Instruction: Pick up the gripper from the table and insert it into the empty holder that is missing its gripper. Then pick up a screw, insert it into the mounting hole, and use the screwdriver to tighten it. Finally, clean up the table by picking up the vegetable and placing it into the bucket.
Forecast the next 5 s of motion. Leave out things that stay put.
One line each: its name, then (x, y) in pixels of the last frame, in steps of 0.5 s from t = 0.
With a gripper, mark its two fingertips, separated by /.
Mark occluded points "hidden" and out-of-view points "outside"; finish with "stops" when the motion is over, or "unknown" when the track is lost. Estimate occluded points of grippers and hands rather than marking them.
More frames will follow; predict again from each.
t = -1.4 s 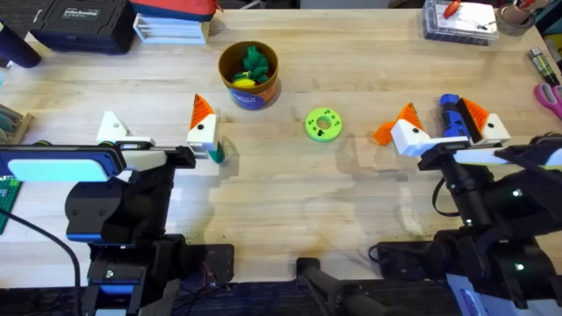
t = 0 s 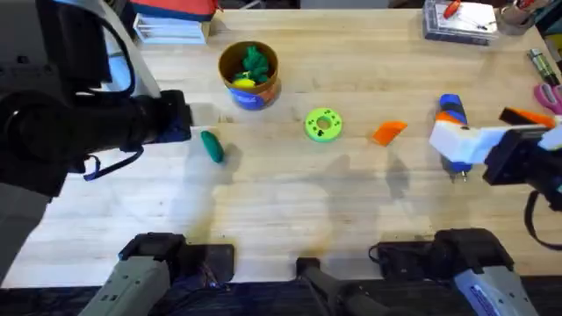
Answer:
left gripper: (145, 98)/(183, 118) (163, 90)/(219, 121) (181, 81)/(255, 124) (197, 77)/(284, 128) (207, 90)/(288, 141) (217, 103)/(292, 153) (228, 115)/(296, 167) (242, 126)/(303, 186) (250, 132)/(307, 197) stops
right gripper: (437, 114)/(502, 111) (432, 130)/(495, 127) (427, 147)/(489, 143) (423, 160)/(483, 155) (423, 160)/(483, 155) (423, 160)/(483, 155) (424, 155)/(484, 150) (429, 129)/(487, 125) (417, 123)/(471, 114) (385, 143)/(425, 124) (377, 145)/(394, 131)

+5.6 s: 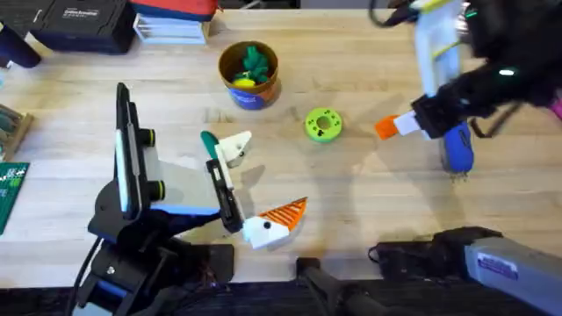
orange gripper finger: (392, 126) (326, 137) (295, 152) (274, 167) (293, 167) (289, 148) (278, 152) (269, 154) (264, 153) (255, 147) (248, 140)
left gripper: (250, 132)/(307, 197) (250, 132)/(307, 197) (251, 132)/(307, 197) (251, 132)/(307, 197) (251, 132)/(307, 197) (251, 133)/(307, 198) (251, 132)/(307, 198) (251, 131)/(307, 197) (250, 131)/(307, 195) (242, 127)/(302, 184) (231, 121)/(297, 170)
right gripper: (388, 126)/(395, 128) (327, 136)/(332, 142) (298, 150)/(304, 157) (278, 165)/(285, 173) (298, 165)/(304, 174) (293, 147)/(300, 158) (282, 150)/(289, 161) (273, 151)/(281, 162) (268, 150)/(276, 161) (259, 144)/(267, 155) (251, 136)/(259, 146)

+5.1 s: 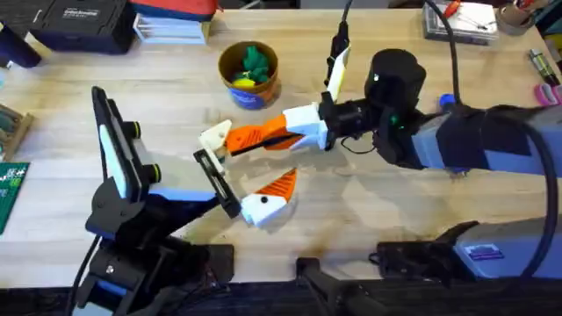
orange gripper finger: (247, 139) (246, 137) (245, 139) (243, 138) (244, 139) (251, 145) (256, 149) stops
left gripper: (230, 120)/(296, 168) (230, 120)/(296, 168) (237, 123)/(300, 176) (237, 123)/(300, 177) (240, 124)/(302, 179) (267, 136)/(306, 191) (284, 145)/(308, 199) stops
right gripper: (250, 135)/(258, 145) (249, 132)/(257, 143) (245, 134)/(252, 143) (241, 133)/(248, 142) (241, 132)/(248, 143) (239, 127)/(254, 145) (256, 113)/(275, 134) (290, 90)/(306, 110) (302, 113)/(318, 116) (306, 143)/(321, 128) (314, 141)/(324, 129)

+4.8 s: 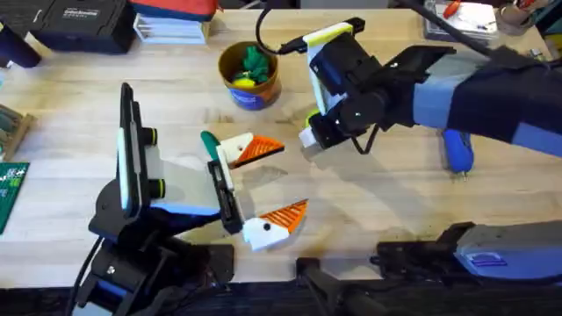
right gripper: (313, 144)/(325, 128) (318, 135)/(323, 131) (319, 135)/(323, 131) (312, 110)/(316, 108) (272, 92)/(277, 94) (244, 110)/(249, 112) (237, 140)/(242, 139) (237, 145)/(242, 144) (239, 146)/(244, 144) (238, 149)/(243, 146) (239, 151)/(244, 147)

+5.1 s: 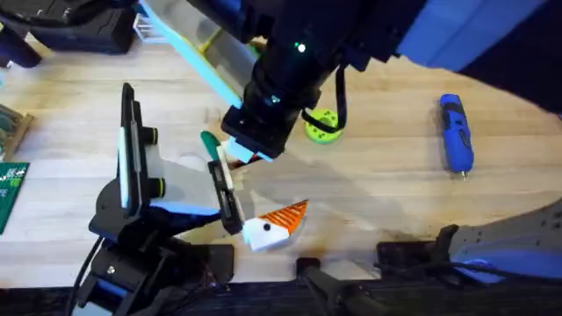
orange gripper finger: (256, 151) (256, 151) (257, 152) (257, 151) (257, 151) (263, 164) (268, 172) stops
small black screw: hidden hidden hidden (241, 148) (241, 148) (246, 164) (248, 171) stops
blue electric screwdriver: (457, 134) (457, 134) (457, 134) (457, 134) (457, 134) (457, 134) (457, 134) (457, 134) (457, 134) (458, 133) (466, 126)
left gripper: (285, 148)/(308, 199) (285, 148)/(308, 199) (285, 151)/(308, 199) (285, 150)/(308, 201) (285, 150)/(308, 201) (291, 163)/(300, 185) (295, 170)/(297, 178) stops
right gripper: (239, 151)/(244, 147) (239, 150)/(244, 147) (232, 170)/(251, 141) (268, 146)/(291, 112) (334, 187)/(355, 142) (369, 193)/(390, 152) (380, 147)/(406, 131) (419, 101)/(448, 105) (430, 120)/(468, 118) (437, 115)/(464, 113) (447, 107)/(475, 106)

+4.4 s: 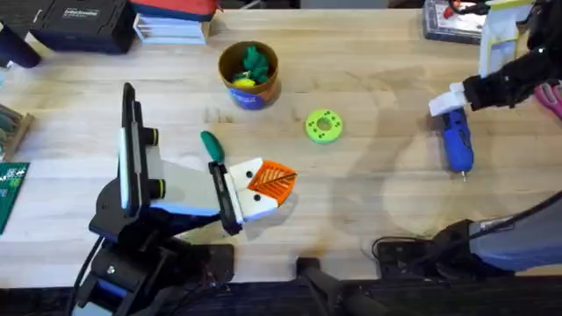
blue electric screwdriver: (457, 134) (465, 127) (472, 120) (480, 112) (430, 89) (379, 66) (303, 65) (260, 70) (241, 88) (237, 90) (234, 93)
right gripper: (435, 117)/(462, 114) (445, 109)/(472, 108) (456, 101)/(483, 101) (466, 93)/(493, 95) (422, 62)/(447, 58) (378, 30)/(401, 22) (289, 37)/(313, 12) (236, 60)/(256, 26) (216, 95)/(234, 54) (212, 99)/(230, 57) (209, 100)/(226, 61)

